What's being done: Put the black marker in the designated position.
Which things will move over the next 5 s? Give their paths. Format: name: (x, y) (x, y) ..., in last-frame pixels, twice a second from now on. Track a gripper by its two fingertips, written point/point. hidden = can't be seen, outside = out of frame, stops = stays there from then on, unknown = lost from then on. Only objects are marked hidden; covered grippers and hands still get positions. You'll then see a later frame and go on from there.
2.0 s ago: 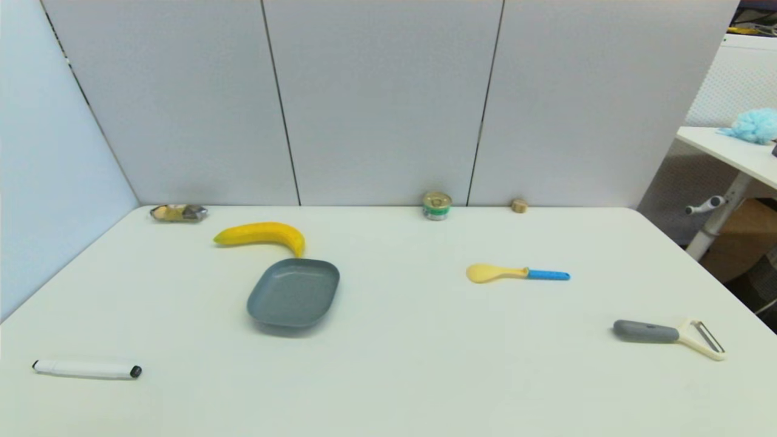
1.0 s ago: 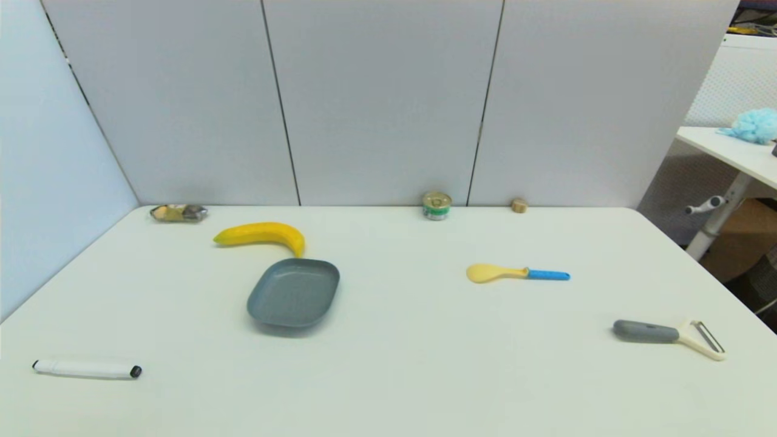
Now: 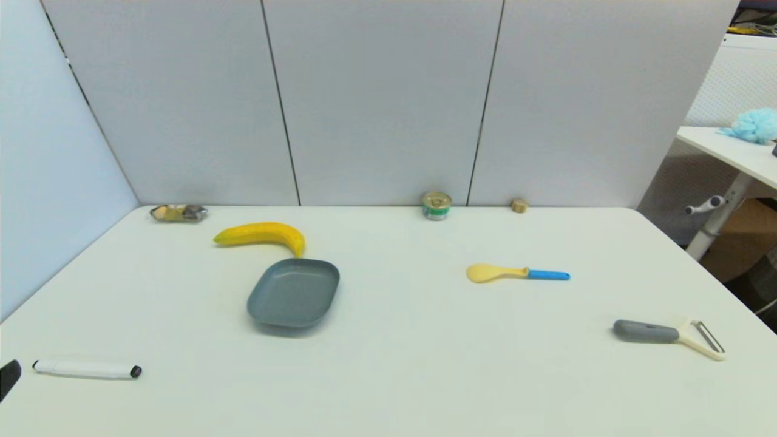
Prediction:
robot's left gripper: outside/(15, 362) outside/(37, 316) outside/(47, 327) outside/(49, 320) outside/(75, 314) (14, 366)/(99, 313) (20, 375)/(100, 318) (28, 380)/(102, 319) (40, 389)/(110, 326) (40, 396)/(112, 335) (44, 395)/(117, 335)

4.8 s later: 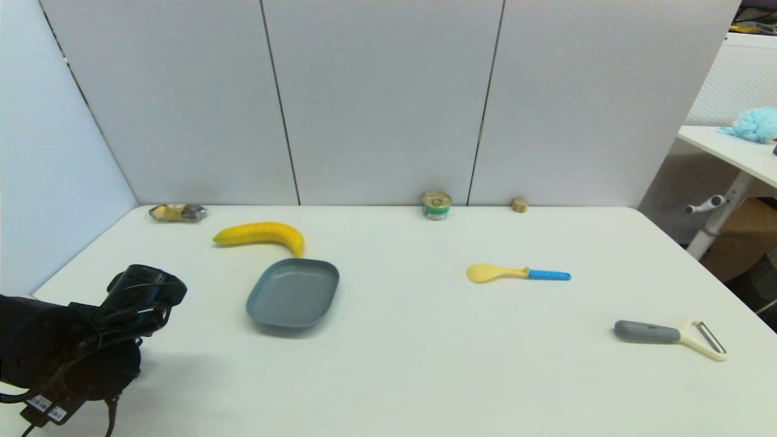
robot's left gripper: (41, 396)/(114, 335) (56, 388)/(111, 342) (82, 367)/(90, 360) (90, 344)/(98, 338) (97, 279)/(106, 275) (100, 259)/(110, 258) (178, 259)/(185, 261) (228, 277)/(234, 280) (222, 274)/(228, 276) (233, 266)/(239, 268) (235, 267)/(241, 268)

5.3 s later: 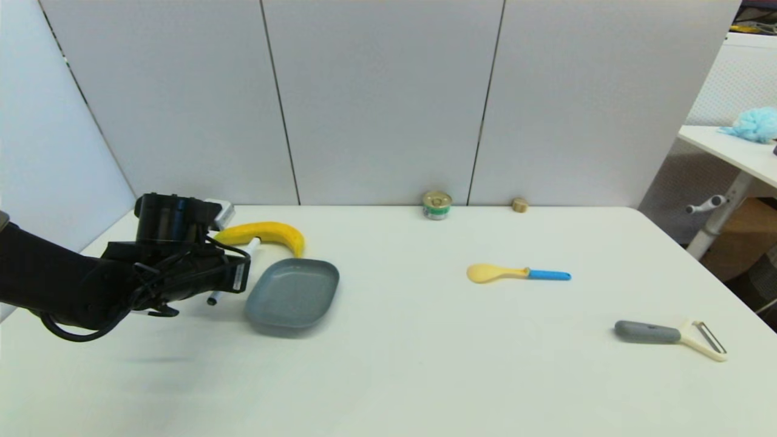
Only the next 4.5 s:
robot's left gripper: (235, 265)/(240, 266) (224, 261)/(249, 265) (188, 231)/(233, 239) (92, 211)/(165, 222) outside/(65, 292) outside/(39, 398) outside/(49, 421) outside outside outside

